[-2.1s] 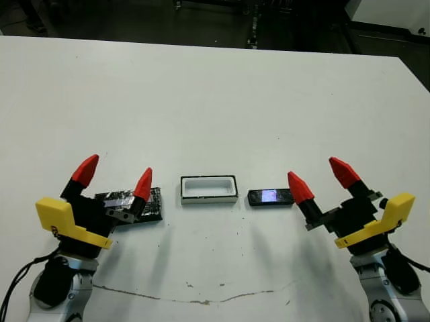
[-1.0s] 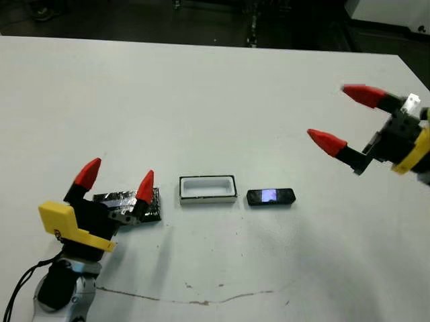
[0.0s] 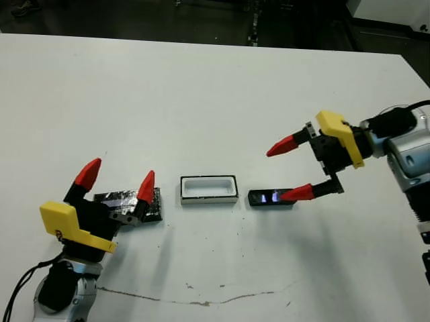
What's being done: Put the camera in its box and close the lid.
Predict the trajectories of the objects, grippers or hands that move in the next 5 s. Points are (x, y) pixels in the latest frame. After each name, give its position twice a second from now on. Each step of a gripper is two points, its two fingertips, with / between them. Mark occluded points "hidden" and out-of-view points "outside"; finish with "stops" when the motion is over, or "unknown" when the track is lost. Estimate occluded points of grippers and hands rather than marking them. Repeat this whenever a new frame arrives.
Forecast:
black camera: (272, 197) (272, 197) (272, 197) (272, 197) (272, 197) (273, 197) (274, 188) (260, 176) (238, 168) (221, 169) (212, 170)
right gripper: (280, 197)/(267, 155) (272, 205)/(259, 164) (270, 216)/(257, 175) (267, 220)/(256, 182) (261, 214)/(255, 186) (257, 206)/(257, 190) (257, 194)/(258, 180) (243, 180)/(245, 166) (222, 172)/(223, 157) (205, 174)/(206, 159) (195, 175)/(196, 160)

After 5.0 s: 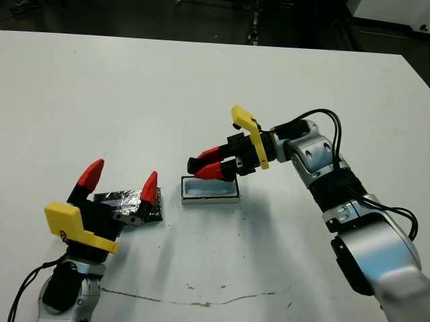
black camera: (212, 170) (209, 174) (207, 180) (206, 184) (207, 184) stops
right gripper: (195, 175)/(196, 160) (192, 181)/(193, 165) (191, 189)/(191, 173) (190, 193)/(191, 176) (192, 193)/(192, 177) (195, 193)/(195, 177) (203, 200)/(201, 178) (205, 210)/(198, 174) (214, 194)/(210, 153) (237, 167)/(242, 129) (297, 159)/(319, 146)

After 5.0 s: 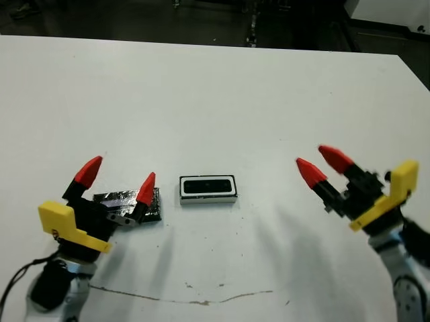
black box lid: (127, 207) (127, 207) (127, 207) (127, 207) (127, 207) (127, 207) (127, 207) (127, 207) (130, 204) (134, 190) (138, 174)
left gripper: (101, 156)/(154, 172) (103, 139)/(141, 177) (114, 138)/(125, 192) (128, 156)/(124, 210) (134, 165)/(128, 218) (139, 175)/(133, 225) (142, 181)/(136, 228) (141, 183)/(139, 226) (138, 186)/(142, 218) (140, 174)/(146, 203) (142, 158)/(151, 187)
right gripper: (297, 159)/(319, 146) (312, 175)/(322, 171) (311, 176)/(315, 173) (312, 175)/(316, 172) (311, 176)/(316, 173) (311, 177)/(316, 174) stops

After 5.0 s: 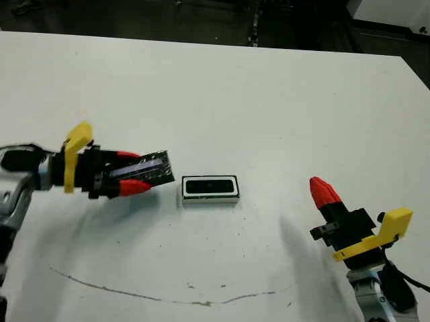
black box lid: (138, 174) (160, 179) (178, 183) (182, 184) (186, 186) (193, 186) (207, 186) (215, 187) (217, 189) stops
left gripper: (142, 158)/(151, 187) (166, 163)/(172, 192) (185, 168)/(189, 197) (189, 169)/(194, 199) (193, 171)/(198, 200) (199, 171)/(205, 200) (212, 171)/(218, 200) (221, 172)/(224, 202) (223, 174)/(226, 204) (225, 172)/(227, 206) (225, 169)/(227, 207)

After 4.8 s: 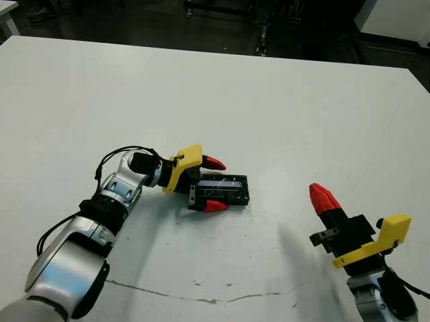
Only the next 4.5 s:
black box lid: (218, 190) (217, 190) (213, 189) (210, 189) stops
left gripper: (226, 168)/(228, 207) (224, 169)/(226, 208) (198, 167)/(204, 205) (172, 165)/(181, 202) (155, 163)/(167, 197) (177, 165)/(186, 187) (199, 166)/(205, 178) (218, 169)/(221, 171) (220, 174)/(223, 176) (218, 178)/(222, 180)

